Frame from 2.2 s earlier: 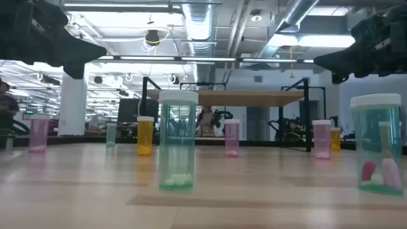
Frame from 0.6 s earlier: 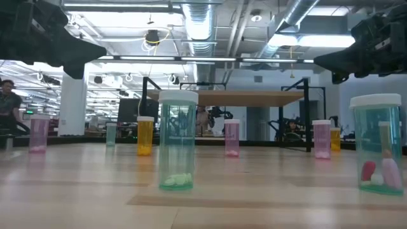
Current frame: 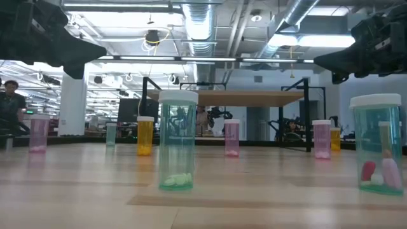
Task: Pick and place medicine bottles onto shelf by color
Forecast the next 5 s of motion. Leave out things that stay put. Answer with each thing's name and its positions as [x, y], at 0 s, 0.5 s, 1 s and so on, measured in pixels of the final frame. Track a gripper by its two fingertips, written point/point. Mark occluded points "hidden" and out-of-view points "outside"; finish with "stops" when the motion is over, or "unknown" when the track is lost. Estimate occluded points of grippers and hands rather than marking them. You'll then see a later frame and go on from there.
robot's right gripper: [315, 63]/[315, 63] [315, 63]/[315, 63] [315, 63]/[315, 63] [315, 63]/[315, 63] [315, 63]/[315, 63] [313, 48]/[313, 48] [314, 37]/[314, 37] [320, 52]/[324, 54] [314, 55]/[321, 58] [322, 75]/[329, 76] [329, 88]/[340, 91]

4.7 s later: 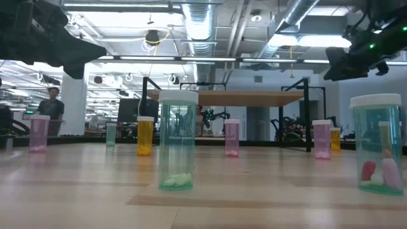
orange pill bottle: [335, 139] [335, 139] [335, 139] [335, 139] [335, 139] [335, 139] [332, 133] [315, 92] [297, 78] [277, 75] [269, 85]
robot's right gripper: [324, 79]/[332, 80] [328, 89]/[340, 91] [329, 109]/[343, 111] [324, 119]/[337, 120] [323, 131]/[337, 131] [324, 134]/[335, 134] [324, 128]/[331, 128] [308, 88]/[314, 89] [291, 51]/[297, 53] [268, 63]/[274, 64] [263, 84]/[269, 84]

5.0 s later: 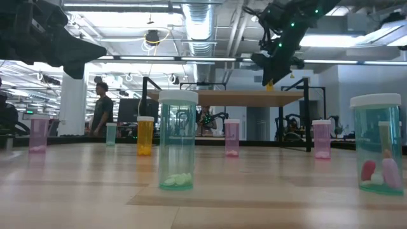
robot's left gripper: [106, 53]/[106, 53] [106, 53]/[106, 53] [106, 53]/[106, 53] [106, 53]/[106, 53] [106, 53]/[106, 53] [106, 53]/[106, 53] [106, 53]/[106, 53] [106, 53]/[106, 53] [106, 53]/[106, 53] [107, 40]/[107, 40] [106, 19]/[105, 19]
robot's right gripper: [263, 84]/[269, 84] [262, 88]/[268, 88] [263, 81]/[272, 82] [270, 61]/[278, 62] [272, 27]/[278, 31] [279, 15]/[283, 20] [300, 24]/[302, 31] [306, 15]/[306, 24] outside/[305, 9] outside/[306, 4] outside/[306, 3]

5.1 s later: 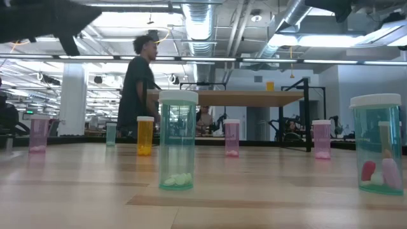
green pill bottle: [111, 134] [111, 134] [111, 134] [111, 134] [111, 134] [111, 134] [111, 134] [111, 134] [111, 134] [111, 135] [112, 126]
robot's left gripper: [102, 10]/[102, 10] [107, 24]/[107, 24] [132, 39]/[132, 39] [114, 65]/[117, 65] [103, 92]/[112, 91] [104, 107]/[112, 106] [103, 110]/[114, 109] [102, 122]/[114, 122] [104, 135]/[116, 136] [108, 135]/[117, 136] [111, 134]/[116, 135]
robot's right gripper: outside/[306, 3] outside/[306, 3] outside/[307, 7] outside/[308, 11] stops

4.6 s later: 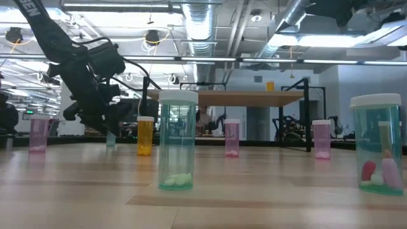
green pill bottle: [111, 135] [112, 123] [114, 112] [134, 83] [167, 42] [217, 38] [256, 49] [273, 63] [275, 76] [276, 83] [277, 80]
robot's left gripper: [110, 135]/[118, 135] [111, 134]/[116, 135] [114, 121]/[118, 122] [125, 71]/[129, 70] [166, 39]/[170, 36] [220, 38]/[223, 35] [260, 49]/[263, 46] [273, 62]/[276, 60] [273, 75]/[277, 74] [275, 83]/[279, 82] [278, 77]/[283, 75]

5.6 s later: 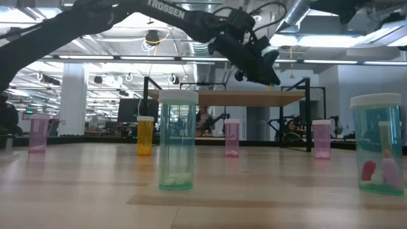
robot's left gripper: [274, 85]/[279, 84] [276, 93]/[281, 92] [274, 93]/[282, 92] [269, 79]/[278, 77] [266, 69]/[274, 66] [253, 51]/[261, 48] [237, 31]/[245, 28] [205, 32]/[212, 28] [164, 19]/[169, 8] stops
robot's right gripper: outside/[311, 7] outside/[311, 7] outside/[311, 7] outside/[311, 8] outside/[311, 10] [316, 1]/[312, 12] [316, 4]/[312, 14] [316, 4]/[312, 14] [311, 8]/[308, 17] [306, 21]/[304, 32] [296, 38]/[296, 46]

